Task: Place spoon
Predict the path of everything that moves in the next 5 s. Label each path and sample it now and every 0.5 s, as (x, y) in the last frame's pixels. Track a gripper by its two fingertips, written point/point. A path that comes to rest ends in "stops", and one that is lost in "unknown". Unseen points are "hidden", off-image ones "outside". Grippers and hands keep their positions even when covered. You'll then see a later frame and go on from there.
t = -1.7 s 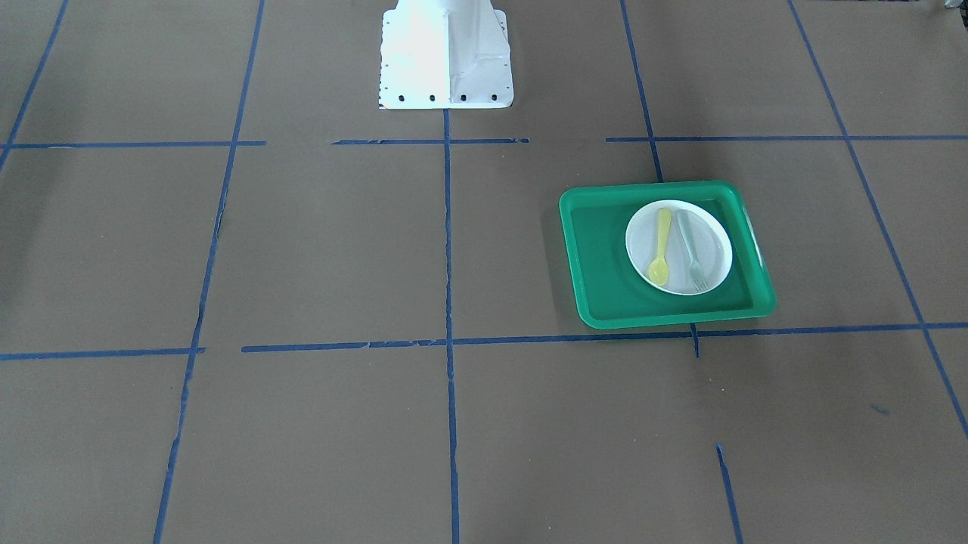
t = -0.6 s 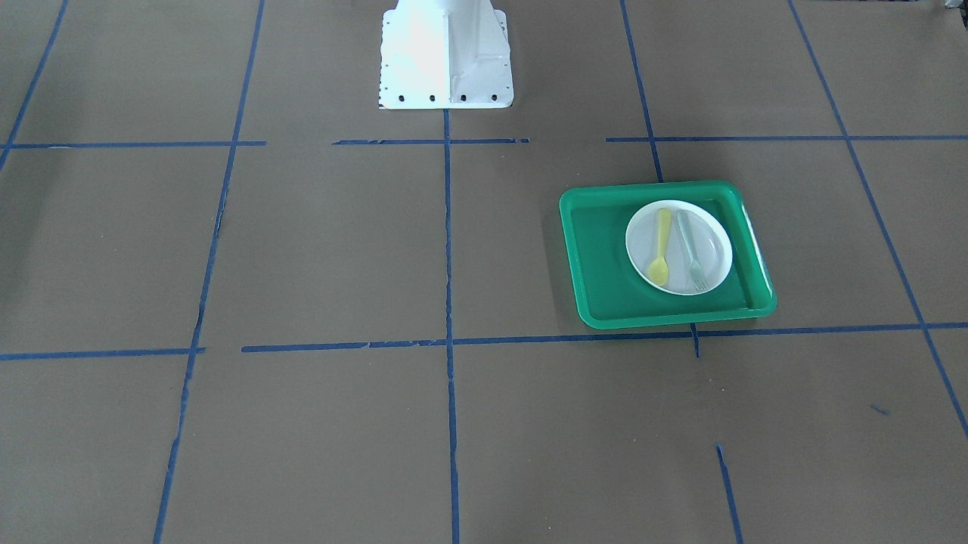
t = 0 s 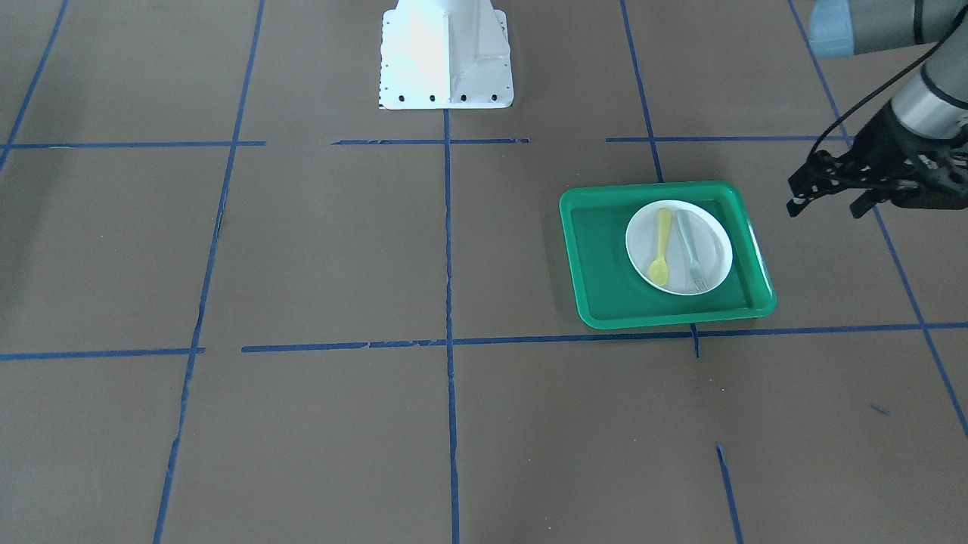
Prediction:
yellow plastic spoon: (661, 251) (661, 251) (661, 251) (661, 251) (661, 251) (662, 251) (665, 248) (671, 243) (677, 238) (659, 239) (626, 244)
robot's left gripper: (857, 217)/(795, 214) (753, 232)/(698, 231) (703, 246)/(656, 245) (682, 258)/(645, 257) (678, 262)/(647, 261) (677, 264)/(647, 263) (666, 264)/(654, 264) (666, 259)/(658, 259) (683, 245)/(674, 245) (651, 255)/(643, 255) (617, 260)/(609, 261)

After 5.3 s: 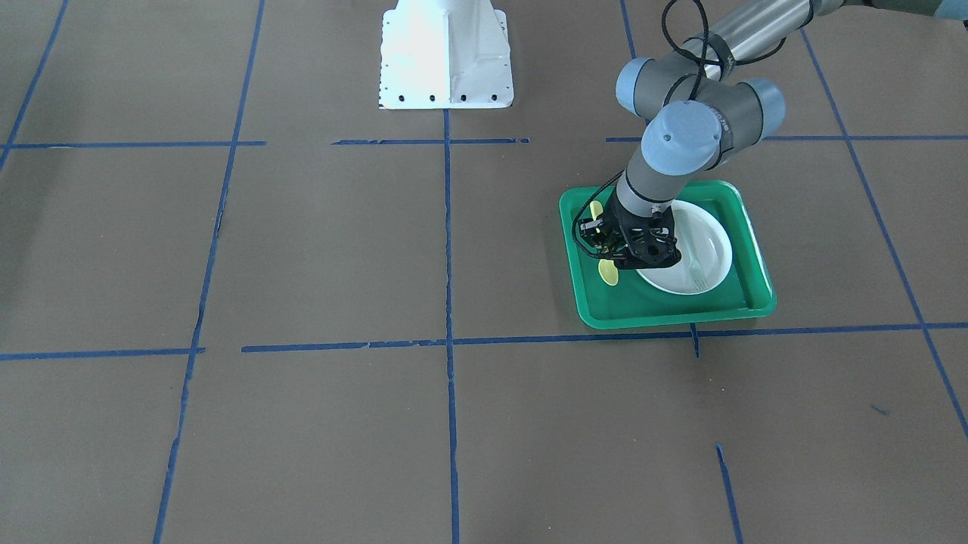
robot's left gripper: (604, 258)/(596, 258) (609, 257)/(589, 257) (631, 265)/(595, 266) (683, 283)/(628, 286) (787, 304)/(725, 305) (940, 281)/(873, 279) outside outside outside outside outside

